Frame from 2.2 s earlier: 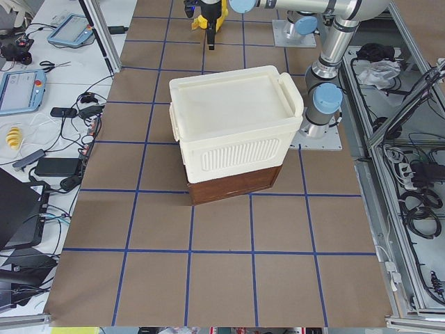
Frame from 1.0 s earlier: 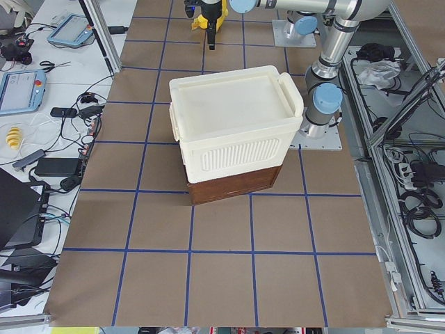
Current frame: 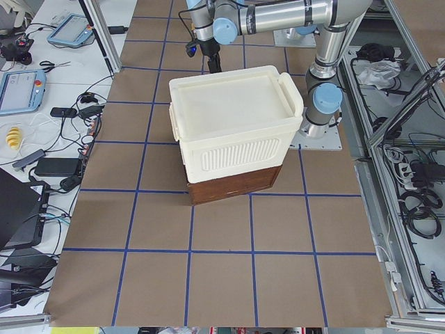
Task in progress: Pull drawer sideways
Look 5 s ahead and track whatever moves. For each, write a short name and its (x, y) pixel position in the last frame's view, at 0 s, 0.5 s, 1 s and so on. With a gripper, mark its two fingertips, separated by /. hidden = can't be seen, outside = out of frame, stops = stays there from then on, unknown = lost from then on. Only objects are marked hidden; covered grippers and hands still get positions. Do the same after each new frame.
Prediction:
black robot gripper: (218, 83)/(216, 77) (218, 103)/(216, 98) (219, 114)/(217, 109) (219, 119)/(217, 114) (220, 124)/(218, 119) (220, 124)/(218, 120) (220, 121)/(218, 117) (220, 118)/(218, 114) (219, 116)/(218, 112) (219, 114)/(217, 110) (218, 113)/(217, 109)

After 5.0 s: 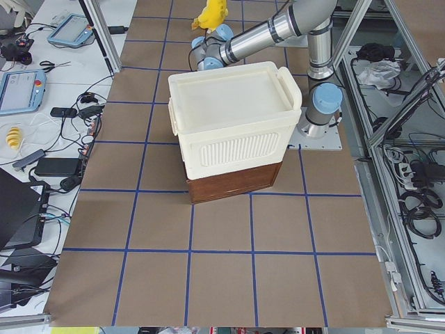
black robot gripper: (218, 113)/(217, 109) (218, 113)/(217, 108) (218, 114)/(217, 109) (218, 114)/(217, 109) (218, 114)/(217, 109) (218, 113)/(216, 107) (217, 111)/(216, 105) (217, 108)/(215, 103) (216, 106)/(215, 100) (216, 103)/(214, 97) (215, 100)/(214, 94)

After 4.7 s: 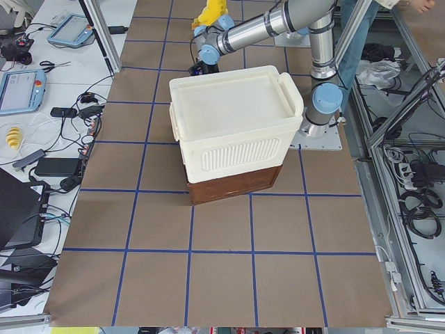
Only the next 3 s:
black robot gripper: (216, 102)/(214, 96) (215, 99)/(214, 93) (215, 96)/(214, 90) (215, 80)/(214, 75) (216, 62)/(215, 58) (219, 55)/(218, 50) (220, 48)/(220, 44)

